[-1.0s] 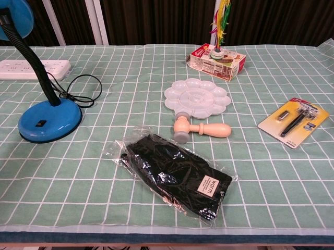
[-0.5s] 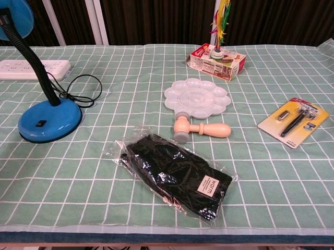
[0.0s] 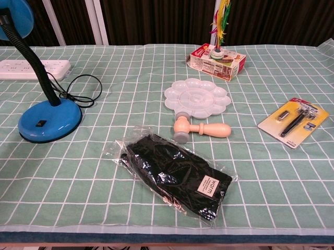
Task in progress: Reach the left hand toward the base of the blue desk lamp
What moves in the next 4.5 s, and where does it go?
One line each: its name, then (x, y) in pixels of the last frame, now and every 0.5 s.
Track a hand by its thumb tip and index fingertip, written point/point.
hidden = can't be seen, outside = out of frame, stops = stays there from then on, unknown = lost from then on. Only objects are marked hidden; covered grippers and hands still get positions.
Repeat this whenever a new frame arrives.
left robot hand: outside outside (0, 114)/(10, 91) (0, 130)/(31, 113) (1, 136)/(36, 117) (4, 139)/(39, 121) (6, 140)/(42, 122) (7, 142)/(43, 123) (7, 144)/(43, 124) (7, 145)/(43, 124)

